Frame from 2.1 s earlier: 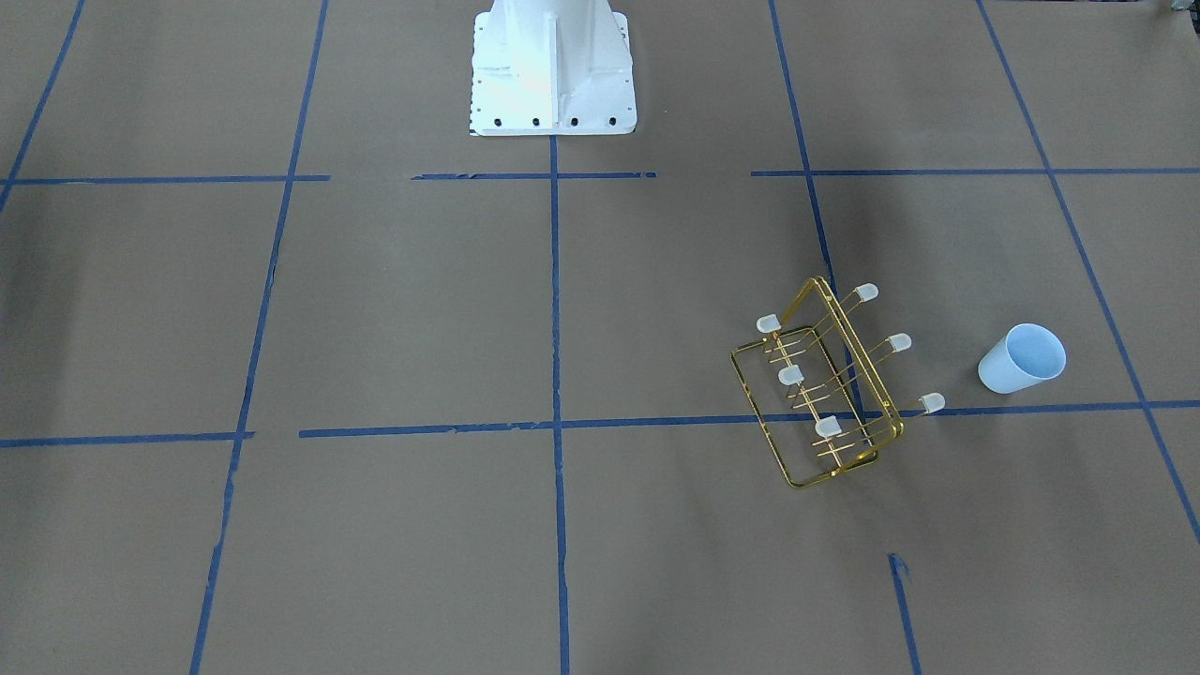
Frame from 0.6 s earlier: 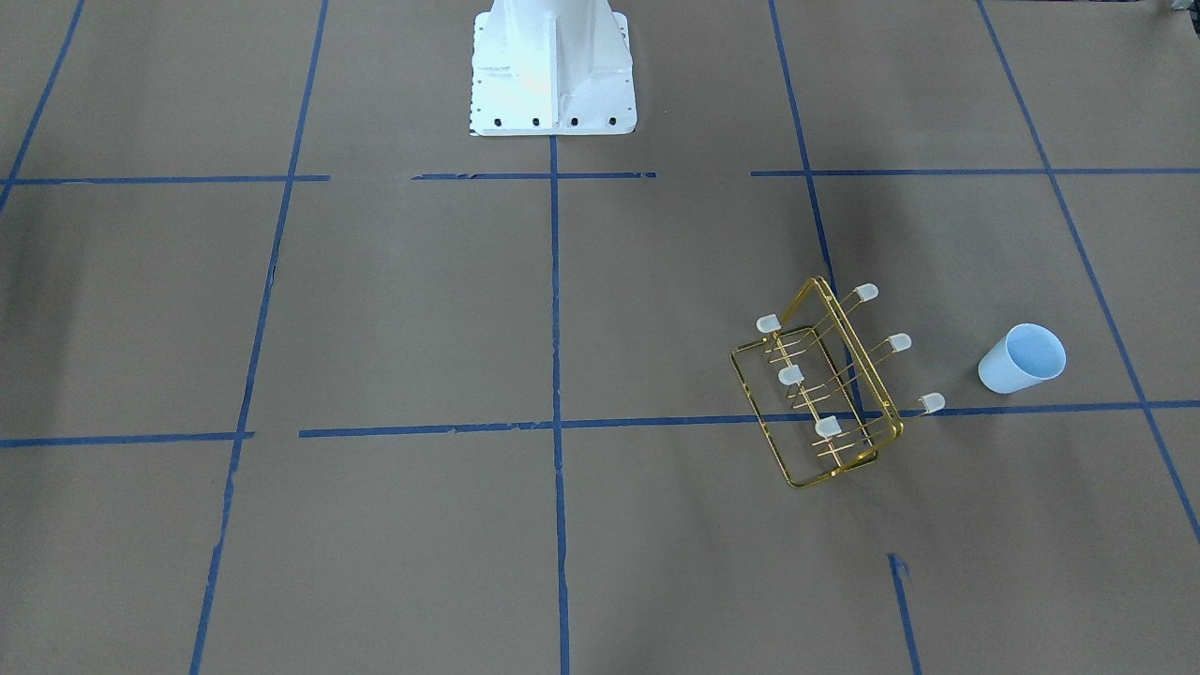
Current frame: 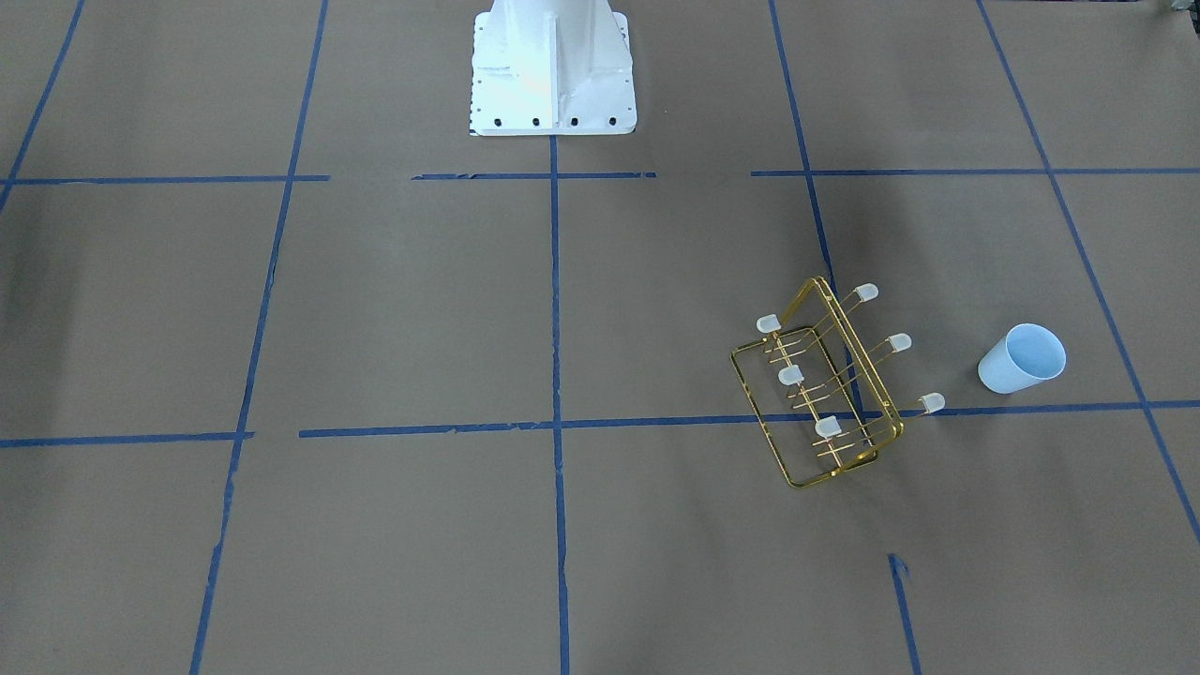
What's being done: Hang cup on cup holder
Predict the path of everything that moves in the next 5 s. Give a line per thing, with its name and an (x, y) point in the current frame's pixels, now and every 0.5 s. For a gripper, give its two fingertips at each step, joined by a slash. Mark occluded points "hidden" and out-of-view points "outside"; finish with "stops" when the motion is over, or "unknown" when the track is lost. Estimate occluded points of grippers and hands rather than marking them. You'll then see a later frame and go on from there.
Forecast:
robot's left gripper: outside outside outside outside/(1146, 324) (1123, 326)/(1059, 334) (1128, 302)/(1067, 313) (1123, 296)/(1061, 309) (1098, 295)/(1033, 310) (1076, 296)/(1013, 311) (1060, 310)/(1000, 325) (1045, 321)/(985, 335)

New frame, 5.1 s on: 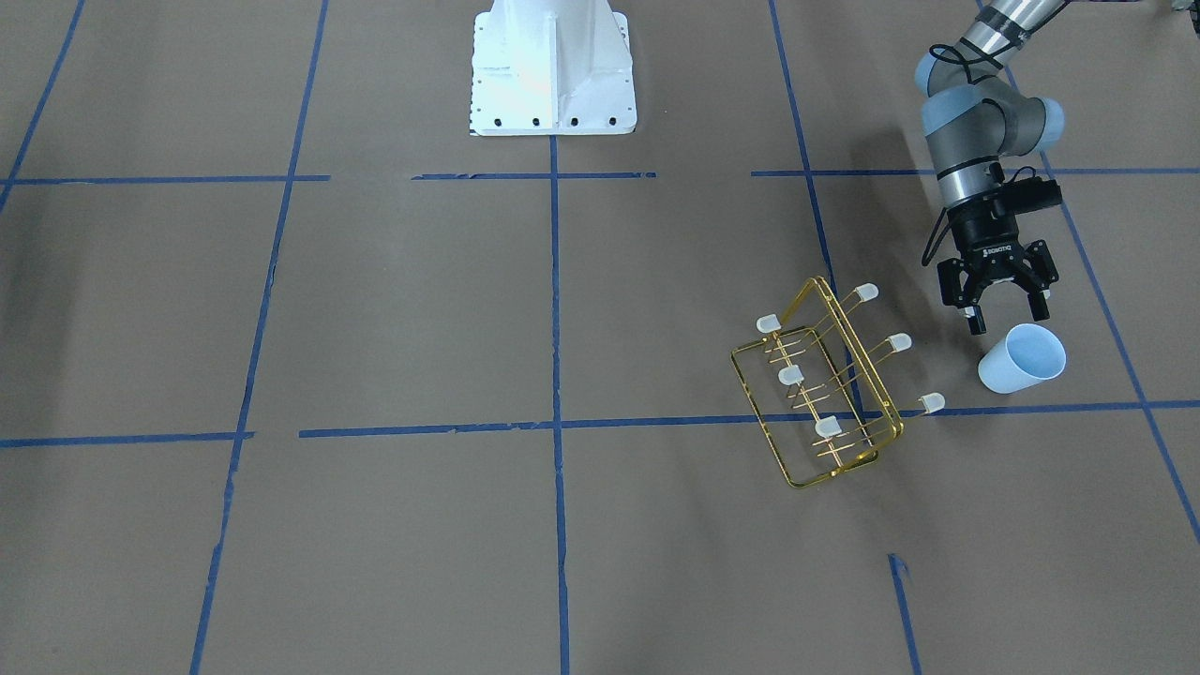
light blue cup: (1022, 358) (1022, 358) (1022, 358) (1023, 358) (1024, 358) (1025, 358) (1025, 358) (1022, 357) (1024, 351) (1042, 326) (1060, 301)
robot's left gripper: (1040, 321)/(981, 334) (1035, 322)/(976, 333) (1048, 331)/(991, 344) (1044, 341)/(987, 354) (1051, 358)/(996, 373) (1048, 370)/(992, 386) (1046, 374)/(993, 388) (1042, 380)/(1000, 391) (1033, 377)/(985, 386) (1063, 361)/(1003, 370) (1098, 327)/(1033, 338)

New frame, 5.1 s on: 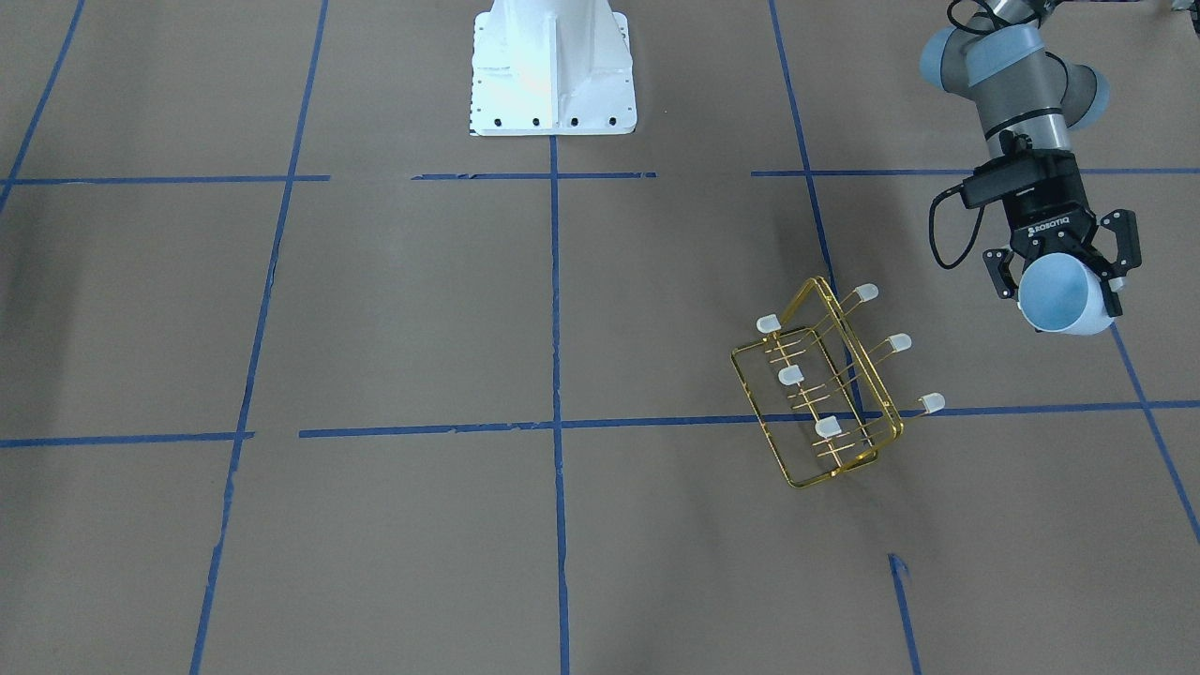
light blue cup: (1065, 294) (1062, 269) (1060, 243) (1050, 224) (1016, 230) (981, 235) (952, 244) (928, 259) (905, 273) (895, 281) (885, 288)
robot's left gripper: (1111, 319)/(1046, 332) (1120, 294)/(1067, 314) (1102, 253)/(1075, 281) (1070, 221)/(1071, 247) (1015, 227)/(1032, 247) (984, 236)/(1008, 253) (947, 251)/(975, 265) (920, 270)/(949, 282) (903, 280)/(934, 291) (884, 295)/(916, 305) (878, 301)/(909, 311)

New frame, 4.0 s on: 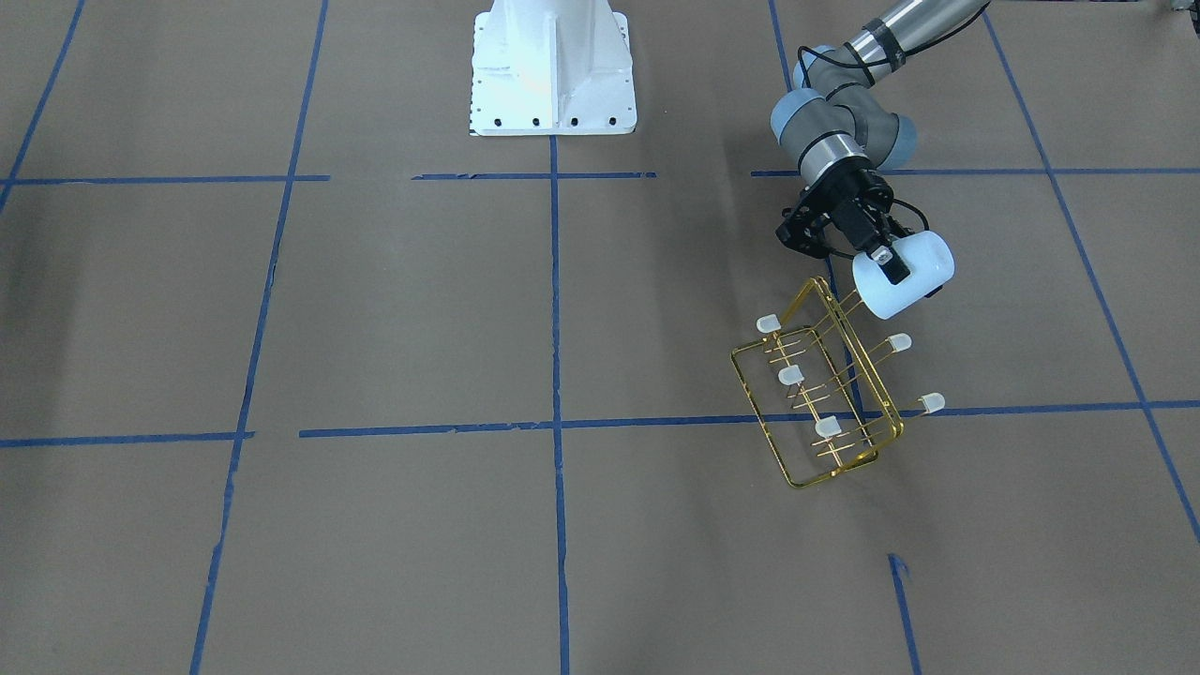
light blue cup: (904, 274) (894, 281) (884, 289) (879, 292) (878, 294) (862, 306) (853, 313) stops
robot's left gripper: (903, 281)/(933, 292) (883, 295)/(915, 305) (878, 301)/(909, 311) (877, 301)/(907, 311) (877, 300)/(907, 310) (871, 295)/(907, 308) (879, 284)/(918, 301) (960, 233)/(978, 266) (1026, 202)/(994, 253) (1019, 231)/(944, 266) (992, 251)/(911, 259)

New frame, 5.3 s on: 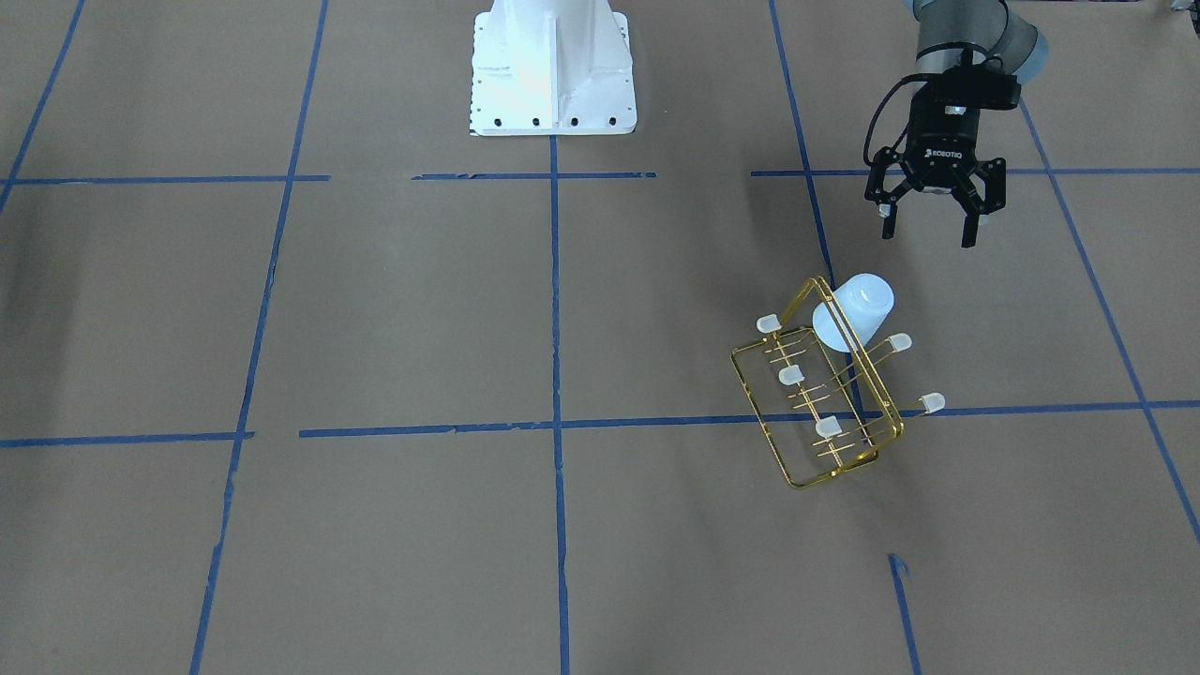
robot's left gripper: (964, 248)/(889, 240) (941, 254)/(876, 231) (971, 250)/(912, 223) (1031, 239)/(978, 213) (1157, 254)/(1092, 231) outside outside outside outside outside outside

